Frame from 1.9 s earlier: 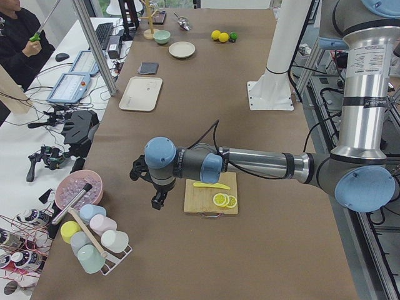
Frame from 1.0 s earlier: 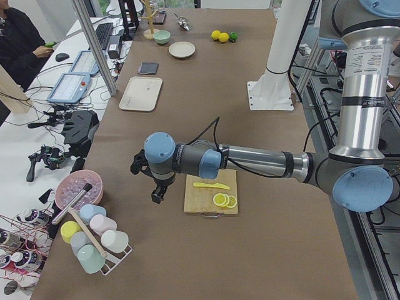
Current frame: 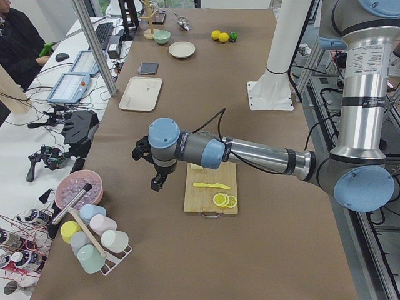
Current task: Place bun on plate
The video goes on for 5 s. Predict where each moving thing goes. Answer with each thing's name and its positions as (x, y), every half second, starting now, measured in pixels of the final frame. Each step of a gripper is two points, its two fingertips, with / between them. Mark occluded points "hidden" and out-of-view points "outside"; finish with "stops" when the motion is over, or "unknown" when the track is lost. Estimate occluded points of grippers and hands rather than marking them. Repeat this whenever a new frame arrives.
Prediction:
cream round plate: (182, 49) (182, 49) (182, 49) (182, 49) (182, 49) (182, 49) (182, 49) (179, 54) (180, 62) (188, 75) (195, 85)
robot's left gripper: (160, 187)/(172, 168) (162, 185)/(172, 166) (164, 184)/(173, 165) (164, 184)/(173, 165) (163, 184)/(173, 165) (163, 184)/(173, 164) (163, 184)/(173, 165) (163, 185)/(173, 165) (163, 182)/(172, 163) (177, 173)/(180, 154) (197, 176)/(199, 159)
robot's right gripper: (197, 9)/(196, 5) (196, 10)/(195, 6) (191, 16)/(190, 11) (184, 31)/(185, 26) (183, 41)/(184, 36) (184, 44)/(185, 40) (184, 46)/(185, 43) (183, 45)/(183, 45) (182, 55)/(182, 55) (193, 69)/(193, 69) (199, 77)/(199, 77)

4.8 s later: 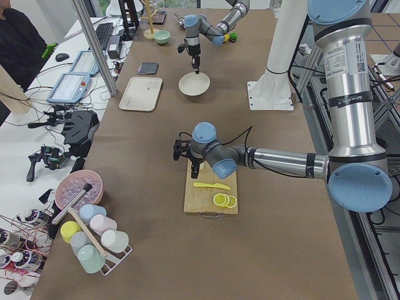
pale bun: (198, 165) (198, 165) (197, 164) (192, 146) (186, 128) (185, 110) (193, 94) (197, 89) stops
robot's left gripper: (193, 176)/(195, 159) (197, 173)/(199, 157) (196, 171)/(198, 158) (196, 166)/(197, 163) (189, 144)/(190, 141) (183, 106)/(184, 103) (193, 91)/(193, 88) (197, 91)/(197, 89) (199, 93)/(199, 90) (198, 94)/(198, 84) (184, 104)/(187, 93)
robot's right gripper: (198, 75)/(198, 75) (200, 79)/(200, 79) (201, 79)/(201, 78) (197, 77)/(199, 73) (190, 67)/(193, 64) (183, 56)/(186, 52) (182, 45)/(183, 41) (185, 40)/(186, 35) (186, 39)/(187, 35) (186, 38)/(187, 34) (183, 30)/(184, 25)

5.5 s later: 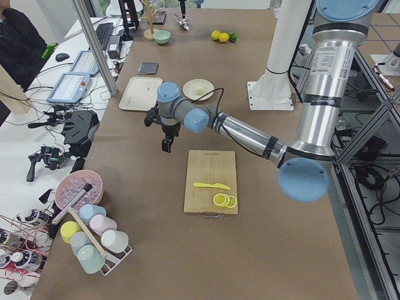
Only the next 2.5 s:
robot's left gripper: (168, 152)/(176, 137) (167, 197)/(176, 178) (174, 215)/(182, 195) stops

